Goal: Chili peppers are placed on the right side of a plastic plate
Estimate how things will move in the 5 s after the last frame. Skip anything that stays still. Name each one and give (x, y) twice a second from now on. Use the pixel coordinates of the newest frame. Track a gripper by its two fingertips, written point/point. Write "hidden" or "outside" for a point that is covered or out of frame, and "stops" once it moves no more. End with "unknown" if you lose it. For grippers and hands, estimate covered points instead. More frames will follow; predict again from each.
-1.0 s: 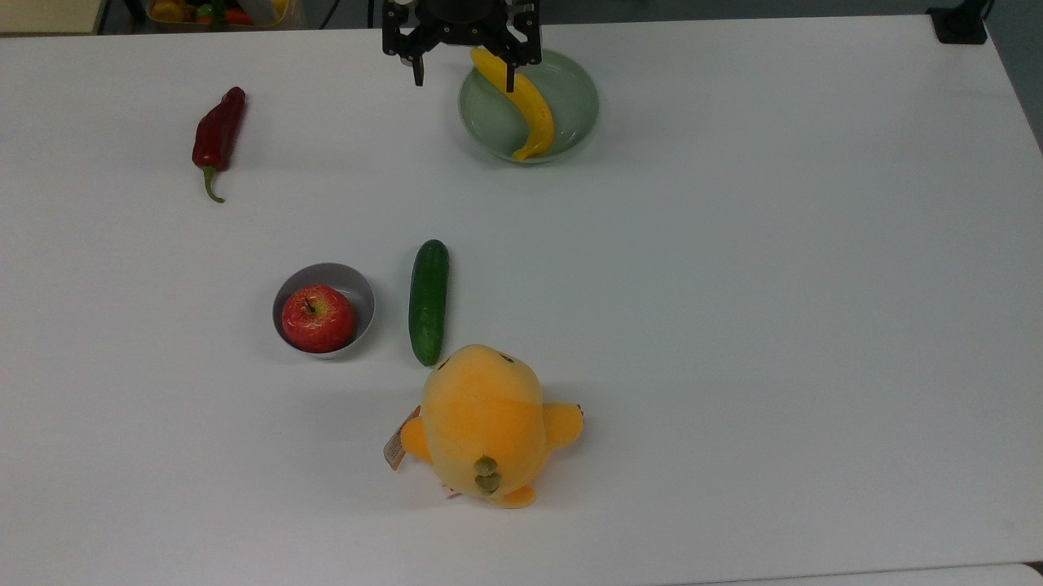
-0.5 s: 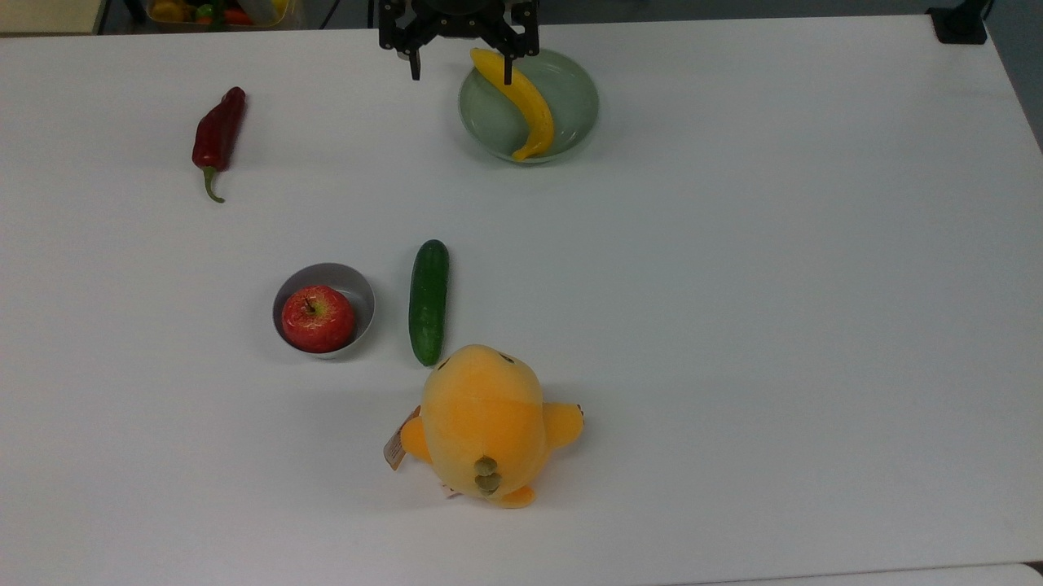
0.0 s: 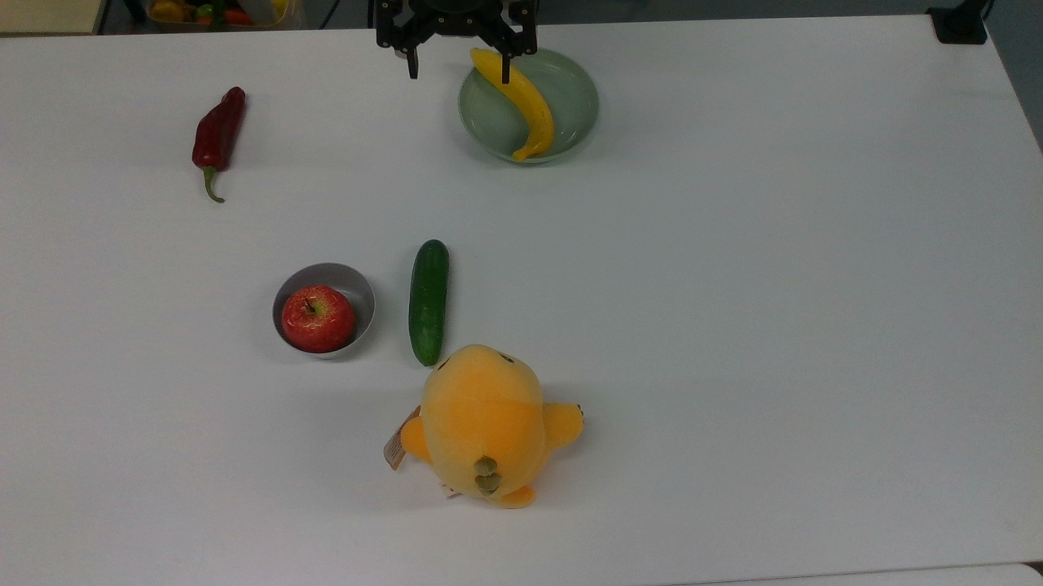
red chili pepper: (218, 137) (218, 137) (218, 137) (218, 137) (218, 137) (216, 137) (211, 137) (240, 140) (341, 126) (407, 126) (434, 124)
gripper: (418, 71)/(501, 75) (419, 72)/(501, 76) (386, 71)/(466, 78) (239, 47)/(315, 64) (176, 78)/(246, 94) (163, 115)/(230, 128) (190, 134)/(230, 140) (222, 140)/(253, 143) (330, 121)/(360, 120) (405, 123)/(433, 121) (417, 119)/(446, 117)

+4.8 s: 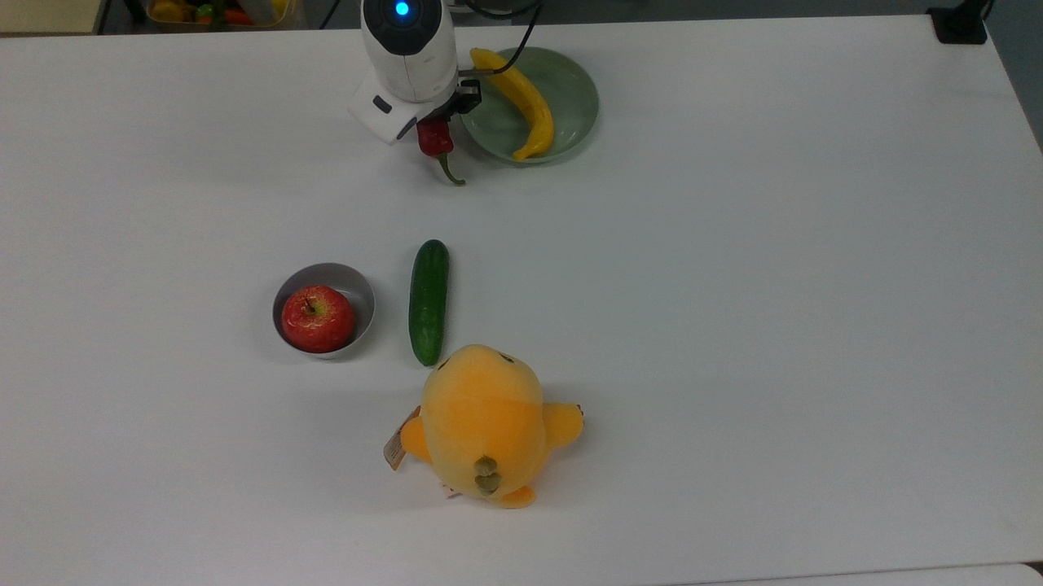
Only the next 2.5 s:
gripper: (418, 120)/(446, 118) (398, 115)/(456, 111) (371, 114)/(442, 120) (361, 76)/(439, 89) (374, 83)/(452, 95) (384, 94)/(461, 105)

